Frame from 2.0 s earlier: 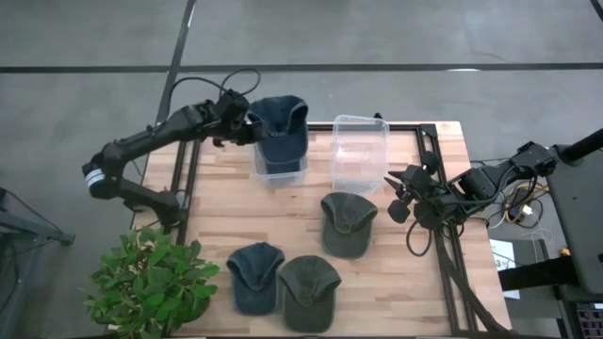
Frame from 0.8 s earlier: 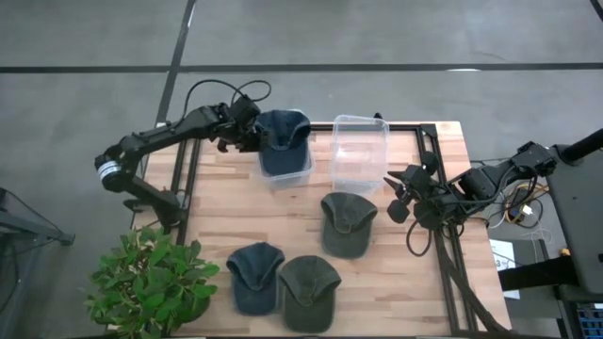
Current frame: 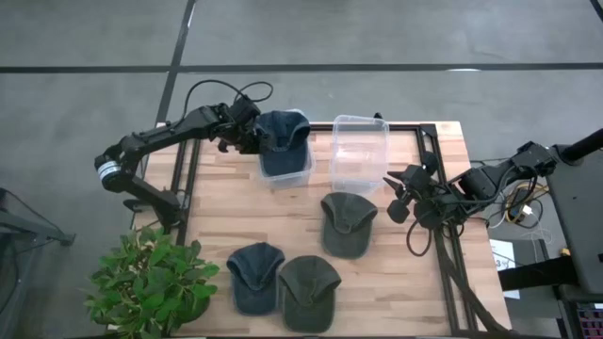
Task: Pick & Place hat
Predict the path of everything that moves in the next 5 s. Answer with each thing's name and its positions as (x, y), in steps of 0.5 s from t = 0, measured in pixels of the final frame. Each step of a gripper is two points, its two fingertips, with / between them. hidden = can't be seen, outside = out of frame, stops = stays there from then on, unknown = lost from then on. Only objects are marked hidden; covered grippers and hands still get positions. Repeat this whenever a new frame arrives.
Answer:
robot's left gripper: (262, 153)/(263, 153) (259, 154)/(266, 154) (262, 138)/(268, 138) (267, 141)/(274, 142) (267, 149)/(274, 150) (267, 140)/(274, 142) (250, 189)/(258, 192) (236, 224)/(245, 226) (229, 250)/(239, 250) (222, 270)/(232, 269) (224, 275)/(234, 274)

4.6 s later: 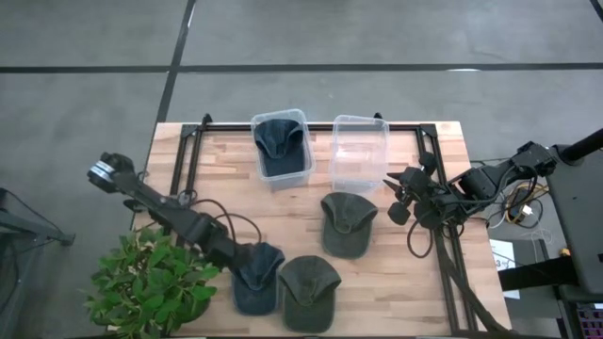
dark blue cap: (255, 278) (255, 278) (255, 278) (254, 278) (255, 281) (254, 263) (257, 227) (262, 189) (274, 170) (285, 153) (289, 149)
robot's left gripper: (222, 272)/(232, 270) (226, 276)/(236, 276) (226, 282)/(236, 283) (229, 284)/(239, 285) (233, 284)/(237, 284) (234, 273)/(234, 273) (233, 238)/(233, 238) (247, 201)/(247, 201) (256, 177)/(256, 177) (271, 163)/(272, 163) (278, 157)/(278, 157)
robot's right gripper: (384, 179)/(387, 175) (384, 180)/(387, 175) (384, 180)/(387, 175) (384, 180)/(387, 175) (384, 179)/(387, 175) (384, 179)/(387, 175) (384, 180)/(387, 175) (384, 180)/(387, 175) (385, 179)/(387, 175) (391, 179)/(393, 176) (388, 196)/(388, 192)

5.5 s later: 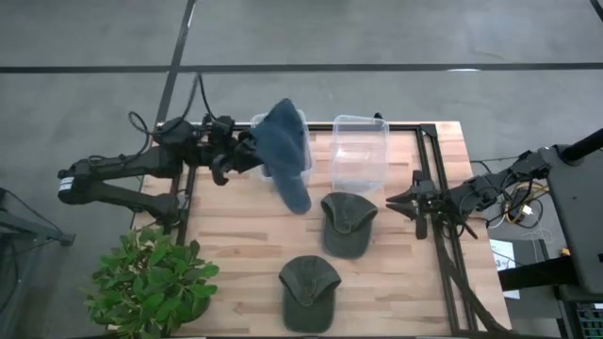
dark blue cap: (282, 153) (284, 153) (282, 131) (279, 124) (278, 128) (281, 132) (283, 135) (284, 138) stops
robot's left gripper: (273, 155)/(273, 156) (278, 155)/(278, 155) (273, 135)/(273, 135) (264, 132)/(264, 131) (262, 138)/(263, 138) (264, 136)/(265, 136) (264, 142)/(265, 142) stops

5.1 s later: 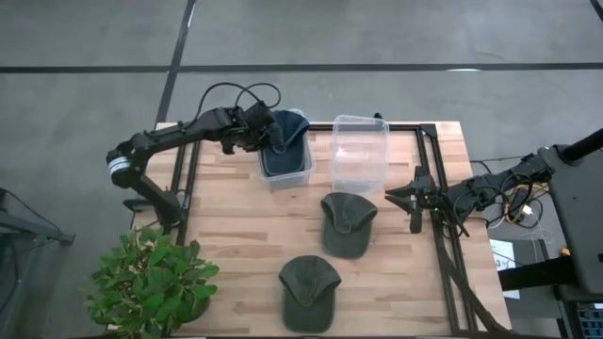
robot's left gripper: (263, 145)/(265, 145) (263, 144)/(264, 143) (264, 145)/(269, 144) (269, 134)/(276, 132) (273, 125)/(280, 124) (274, 137)/(281, 137) (286, 129)/(293, 129) (299, 191)/(305, 194) (289, 230)/(295, 233) (274, 251)/(280, 254) (277, 275)/(284, 277)

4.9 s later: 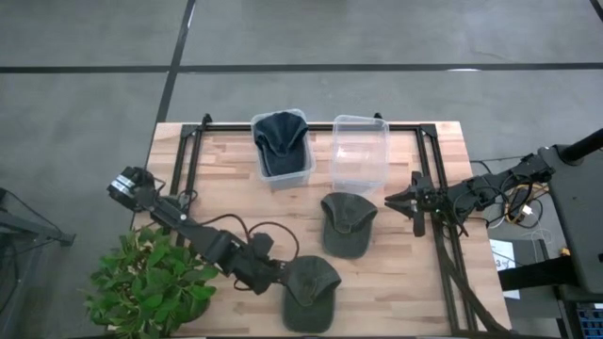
robot's left gripper: (276, 272)/(283, 273) (273, 285)/(280, 286) (275, 285)/(281, 286) (280, 276)/(287, 279) (279, 277)/(287, 280) (278, 273)/(286, 276) (280, 267)/(292, 271) (275, 283)/(287, 288) (277, 292)/(289, 297) (282, 296)/(294, 301) (295, 296)/(296, 296)

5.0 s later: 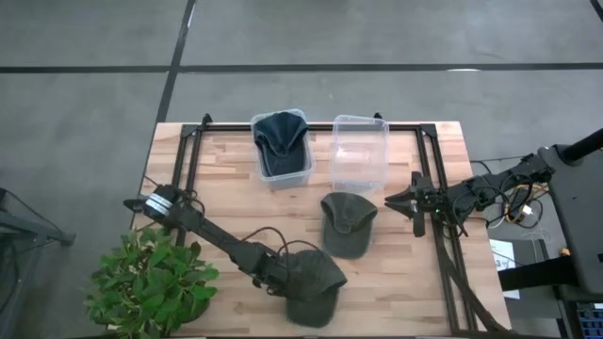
olive green cap: (314, 287) (318, 264) (338, 208) (348, 176) (356, 156) (348, 133) (346, 126) (346, 126) (347, 127) (351, 125) (360, 118)
robot's left gripper: (295, 296)/(296, 296) (296, 281)/(296, 281) (319, 219)/(319, 219) (340, 188)/(340, 188) (349, 179)/(349, 179) (331, 149)/(331, 149) (329, 143)/(329, 143) stops
robot's right gripper: (384, 203)/(384, 200) (384, 203)/(384, 200) (384, 203)/(384, 200) (384, 203)/(384, 200) (384, 203)/(384, 200) (385, 198)/(385, 194) (390, 171)/(394, 161) (379, 156)/(390, 141) (363, 147)/(374, 134) (362, 141)/(363, 140) (369, 135)/(369, 135)

